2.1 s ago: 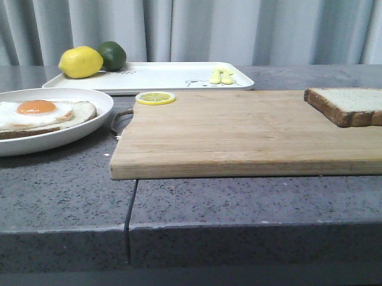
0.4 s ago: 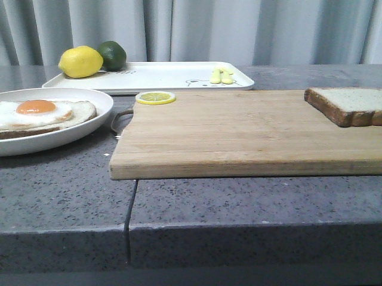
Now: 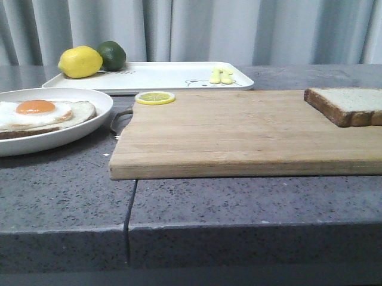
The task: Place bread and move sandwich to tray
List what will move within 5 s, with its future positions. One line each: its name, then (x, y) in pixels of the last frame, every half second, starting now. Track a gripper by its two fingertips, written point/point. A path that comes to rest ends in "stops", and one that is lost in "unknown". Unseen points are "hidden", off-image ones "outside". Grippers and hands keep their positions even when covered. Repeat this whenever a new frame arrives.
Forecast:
white bread slice: (357, 107) (357, 106) (338, 20) (227, 33) (116, 47) (47, 63) (42, 83) (42, 95) (44, 98) stops
robot's right gripper: outside outside outside outside outside/(153, 4) (79, 36)/(87, 46) (77, 63)/(85, 72) (74, 73)/(99, 100) (82, 52)/(111, 82) outside outside

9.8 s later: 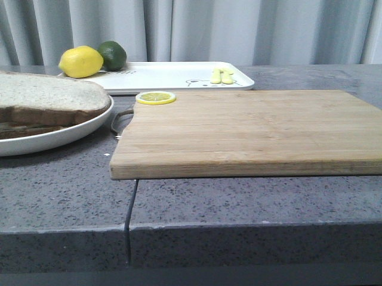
white bread slice: (45, 99) (45, 99) (41, 99) (41, 99) (50, 93) (50, 53) (71, 20) (114, 4) (148, 22) (156, 40) (157, 53)
round white plate: (35, 122) (35, 122) (30, 122) (30, 122) (38, 116) (38, 76) (58, 41) (101, 21) (138, 39) (147, 55) (148, 68)
bread slice with fried egg: (38, 119) (38, 119) (33, 120) (33, 120) (42, 114) hidden hidden hidden (150, 44) (150, 53) (150, 65)
robot's left gripper: outside outside outside outside outside outside outside (45, 25)/(46, 24) (101, 46)/(102, 45) (108, 66)/(108, 65) (108, 69)/(109, 69)

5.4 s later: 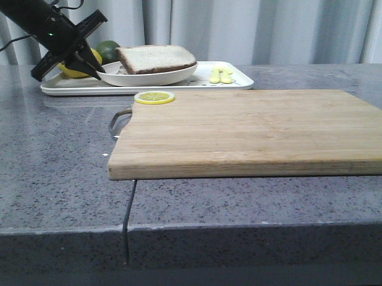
robot's left gripper: (108, 80)/(109, 79) (109, 79)/(110, 79) (107, 80)/(116, 70) (95, 55)/(106, 45) outside outside outside outside outside outside outside

